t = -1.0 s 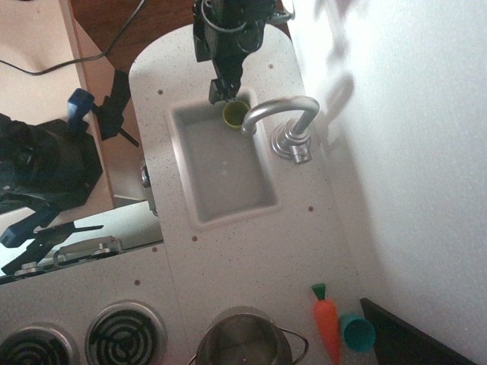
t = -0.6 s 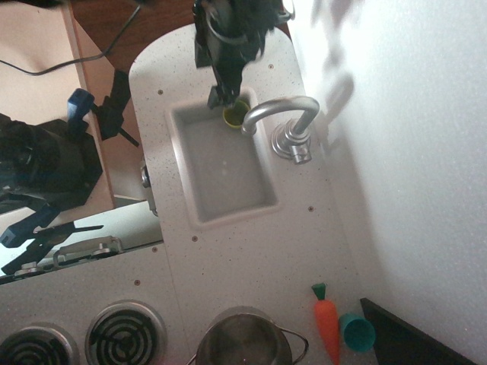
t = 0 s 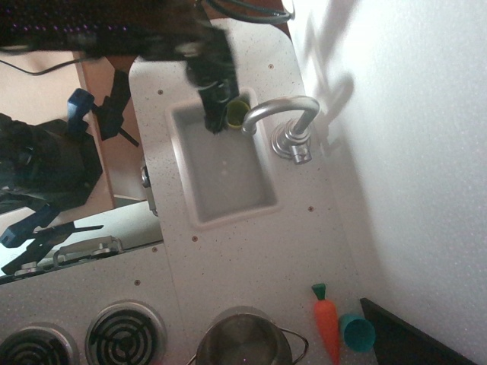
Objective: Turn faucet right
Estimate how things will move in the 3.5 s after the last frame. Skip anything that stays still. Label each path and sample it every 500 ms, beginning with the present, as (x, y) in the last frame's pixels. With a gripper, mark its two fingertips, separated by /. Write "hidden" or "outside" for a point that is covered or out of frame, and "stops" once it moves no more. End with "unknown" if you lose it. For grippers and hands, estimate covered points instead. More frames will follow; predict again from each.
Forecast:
silver curved faucet: (285, 116) (285, 116) (285, 118) (289, 129) (294, 137) stops
black robot gripper: (214, 133)/(223, 128) (216, 132)/(236, 119) (243, 137)/(251, 129) (255, 144)/(261, 137) (254, 169)/(264, 163) (264, 165)/(271, 158) (266, 160)/(274, 154) (248, 177)/(258, 169)

